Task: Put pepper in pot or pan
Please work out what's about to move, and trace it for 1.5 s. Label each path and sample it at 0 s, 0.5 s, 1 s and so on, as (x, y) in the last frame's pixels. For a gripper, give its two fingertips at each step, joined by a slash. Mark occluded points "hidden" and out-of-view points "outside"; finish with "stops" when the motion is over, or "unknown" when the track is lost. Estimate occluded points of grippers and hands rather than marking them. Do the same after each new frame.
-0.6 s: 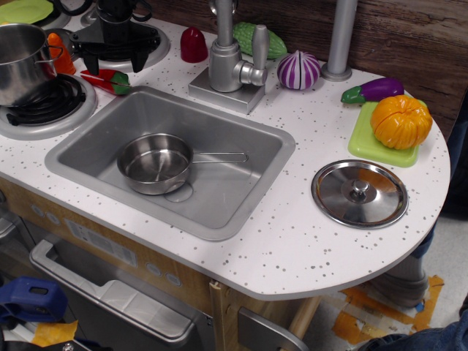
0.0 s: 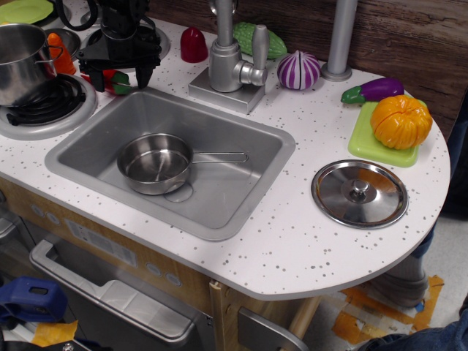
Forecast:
red chili pepper: (107, 81) (107, 80) (122, 73) (140, 102)
black robot gripper: (100, 91)/(142, 88) (107, 97)/(135, 95) (122, 94)/(150, 91) (144, 126)/(170, 119)

